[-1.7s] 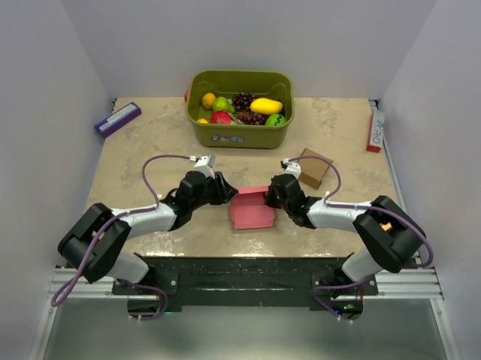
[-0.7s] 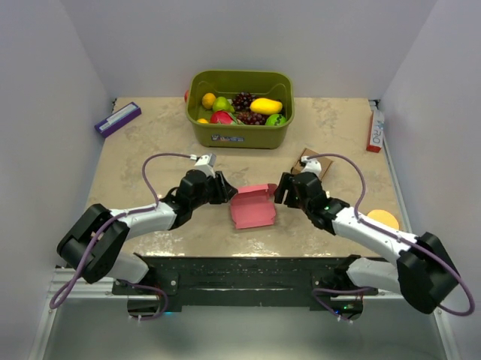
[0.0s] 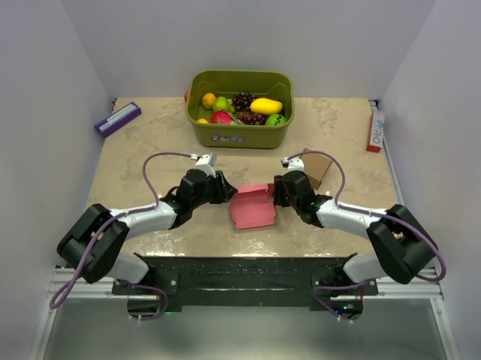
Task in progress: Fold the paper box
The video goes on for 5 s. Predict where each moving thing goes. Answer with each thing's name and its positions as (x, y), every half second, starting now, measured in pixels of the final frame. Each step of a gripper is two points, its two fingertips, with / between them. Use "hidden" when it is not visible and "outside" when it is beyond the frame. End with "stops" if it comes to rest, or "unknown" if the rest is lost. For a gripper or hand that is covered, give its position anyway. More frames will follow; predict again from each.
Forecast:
robot's left gripper: (229, 190)/(236, 190) (230, 190)/(236, 190) (231, 189)/(237, 189) (230, 188)/(240, 189) (224, 173)/(246, 177) (236, 212)/(248, 217) (257, 220)/(265, 224) (261, 220)/(269, 224) (260, 223)/(267, 226) (257, 229)/(263, 232) (258, 229)/(263, 232)
robot's right gripper: (273, 194)/(283, 192) (275, 195)/(275, 195) (271, 197)/(271, 197) (271, 195)/(271, 195) (270, 198)/(271, 198) (272, 198)/(272, 198) (271, 194)/(271, 194) (265, 196)/(266, 196) (265, 193)/(280, 193) (280, 195)/(294, 196) (282, 207)/(295, 207)

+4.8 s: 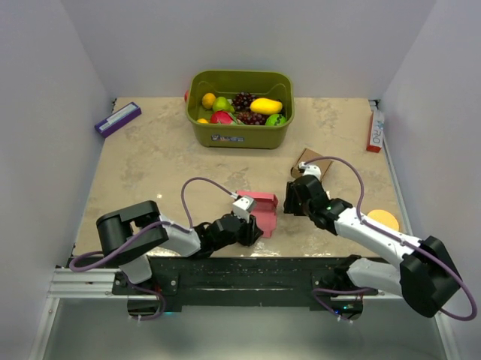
pink paper box: (256, 213) (255, 214) (252, 216) (250, 217) (247, 217) (247, 218) (247, 218) (247, 218) (248, 215) (252, 213) (251, 213)
robot's left gripper: (257, 229)/(263, 232) (258, 230)/(263, 233) (260, 232)/(263, 234) (253, 227)/(265, 237) (226, 204)/(247, 211) (213, 199)/(233, 199) (217, 198)/(234, 198) (220, 201)/(236, 202) (225, 200)/(234, 201) (227, 201)/(233, 203) (223, 198)/(238, 202)
robot's right gripper: (285, 204)/(298, 204) (276, 205)/(288, 204) (268, 204)/(280, 202) (272, 205)/(286, 204) (273, 201)/(289, 199) (270, 206)/(282, 204) (274, 209)/(285, 208) (269, 208)/(280, 206) (266, 207)/(278, 204) (262, 205)/(273, 201) (266, 196)/(282, 193)

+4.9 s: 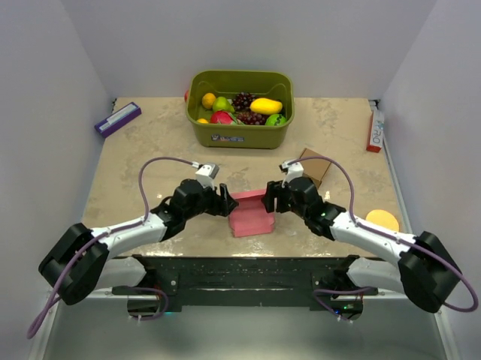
robot's left gripper: (223, 198)/(237, 202) (223, 198)/(239, 199) (226, 197)/(240, 197) (227, 194)/(242, 194) (229, 192)/(242, 191) (232, 189)/(241, 189) stops
robot's right gripper: (263, 199)/(278, 194) (278, 195)/(294, 196) (273, 195)/(288, 196) (272, 198)/(286, 198) (272, 201)/(286, 201) (271, 204)/(283, 203) (270, 211)/(282, 209) (265, 213)/(277, 210) (263, 204)/(274, 201) (262, 201)/(269, 199) (268, 198)/(270, 197)

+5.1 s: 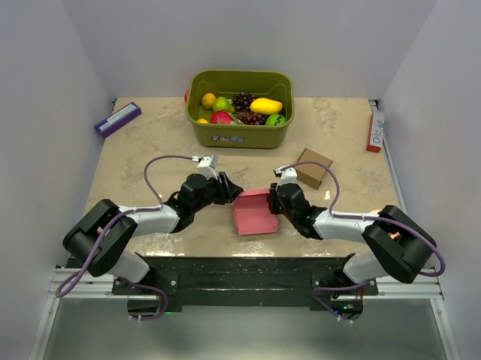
robot's left gripper: (234, 188)/(242, 189) (234, 190)/(241, 190) (229, 193)/(242, 195) (223, 189)/(241, 197) (226, 195)/(237, 199) (230, 196)/(233, 197) (231, 196)/(232, 196) (231, 195)/(233, 196) (227, 189)/(248, 196) (236, 185)/(255, 200) (241, 191)/(250, 199)
robot's right gripper: (268, 198)/(270, 197) (270, 194)/(271, 194) (271, 192)/(272, 192) (266, 196)/(268, 195) (266, 197)/(267, 197) (266, 197)/(267, 197) (267, 197)/(268, 197) (268, 197)/(269, 197) (257, 195)/(277, 196) (285, 195)/(309, 199) (287, 201)/(309, 204)

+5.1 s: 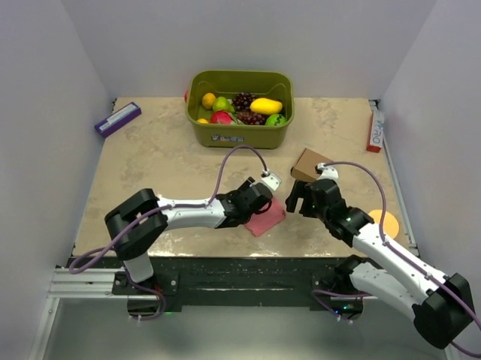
pink paper box: (260, 212) (249, 197) (236, 198) (229, 204) (228, 205) (232, 204) (234, 201) (227, 194) (230, 196) (230, 196) (234, 196)
robot's left gripper: (242, 191)/(248, 197) (228, 189)/(234, 191) (211, 197)/(228, 197) (207, 186)/(228, 187) (218, 178)/(239, 192) (217, 182)/(228, 193) (219, 181)/(222, 183) (211, 192)/(221, 195) (202, 193)/(222, 195) (193, 205)/(210, 206) (227, 217)/(244, 222)
robot's right gripper: (287, 201)/(310, 204) (287, 197)/(310, 199) (286, 200)/(309, 201) (283, 203)/(305, 203) (282, 203)/(304, 203) (284, 204)/(305, 203) (284, 204)/(305, 203) (282, 207)/(303, 206) (280, 218)/(299, 218) stops

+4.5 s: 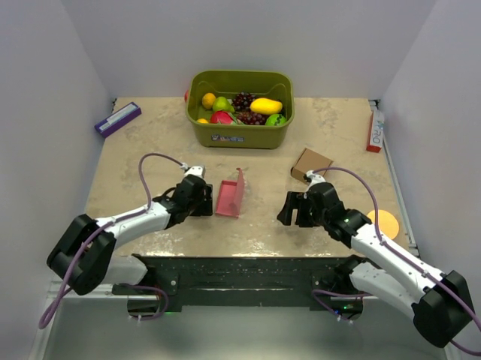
pink paper box: (230, 196) (234, 196) (239, 197) (243, 197) (240, 200) (238, 205) (236, 205) (239, 207) (244, 205) (247, 206) (251, 213)
robot's left gripper: (193, 206)/(211, 207) (229, 216)/(246, 222) (210, 187)/(232, 191) (201, 183)/(224, 188) (203, 185)/(225, 191) (203, 190)/(224, 198) (211, 192)/(220, 196) (217, 198)/(221, 200) (226, 199)/(226, 199) (230, 201)/(230, 201) (234, 208)/(234, 208)
robot's right gripper: (278, 217)/(297, 217) (280, 218)/(299, 218) (276, 209)/(293, 209) (257, 207)/(273, 206) (261, 199)/(261, 199) (260, 199)/(260, 199) (259, 200)/(259, 200) (260, 201)/(260, 201) (264, 198)/(264, 198) (264, 199)/(265, 199) (269, 208)/(269, 208)

